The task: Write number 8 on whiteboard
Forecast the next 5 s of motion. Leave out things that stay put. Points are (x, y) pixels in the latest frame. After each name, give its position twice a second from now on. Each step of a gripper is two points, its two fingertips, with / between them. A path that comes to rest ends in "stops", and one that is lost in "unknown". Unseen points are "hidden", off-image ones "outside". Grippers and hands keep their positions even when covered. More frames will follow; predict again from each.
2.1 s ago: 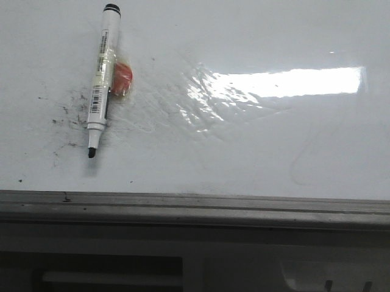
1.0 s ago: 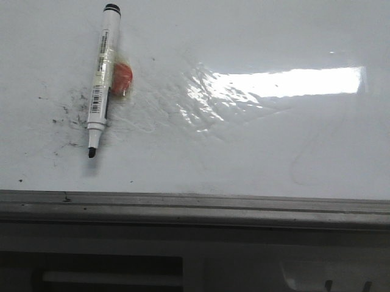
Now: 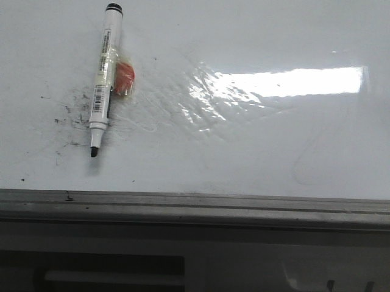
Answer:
white marker with taped red magnet: (104, 80) (104, 80) (104, 76) (103, 69) (102, 58) (101, 27) (101, 29) (99, 32) (161, 26) (316, 6) (310, 6)
left gripper: outside (48, 73)/(6, 94) (61, 87)/(29, 101) (82, 111)/(67, 112) (99, 128)/(97, 118) (94, 122)/(97, 107) (93, 125)/(96, 110) (91, 124)/(95, 110) (90, 124)/(94, 109) outside outside

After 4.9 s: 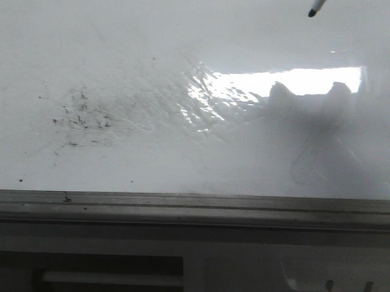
white marker with taped red magnet: (317, 6) (281, 6) hidden hidden (266, 4) (281, 5) (297, 6) (307, 6) (313, 16) (339, 33) (322, 34)
right gripper: outside outside outside outside outside outside outside (291, 7)/(300, 4) (295, 17)/(305, 12) (322, 33)/(331, 28) (305, 37)/(314, 31)

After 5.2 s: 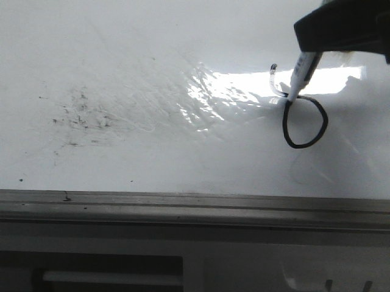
white marker with taped red magnet: (316, 35) (303, 1) (327, 10) (386, 35) (340, 17) (294, 13) (274, 14) (263, 36) (263, 66) (262, 68) (250, 55)
left gripper: outside outside outside outside (194, 196)/(180, 136) (277, 238)/(248, 159) (285, 259)/(258, 172) (305, 260)/(271, 176) (342, 231)/(298, 167) (332, 231)/(307, 178) (305, 193)/(294, 163)
right gripper: (299, 38)/(308, 32) (290, 1)/(300, 0) outside outside (275, 32)/(291, 24) (257, 27)/(274, 21) (233, 29)/(252, 24) (212, 47)/(235, 41) (203, 66)/(230, 61) (201, 69)/(228, 64) outside

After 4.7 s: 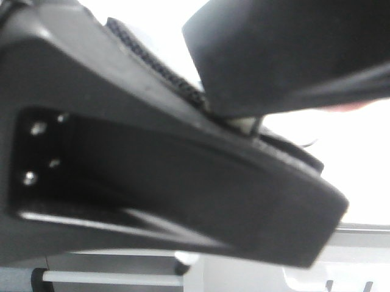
white marker with taped red magnet: (261, 70) (242, 45) (228, 44) (215, 49) (202, 54) (208, 59) (213, 65) (218, 71) stops
left gripper: (329, 232)/(311, 186) (288, 166)/(283, 148) (266, 137)/(259, 130) (247, 117)/(235, 117) (229, 97)/(212, 105) (229, 74)/(193, 87) (228, 51)/(175, 69) (228, 27)/(156, 51) outside outside outside

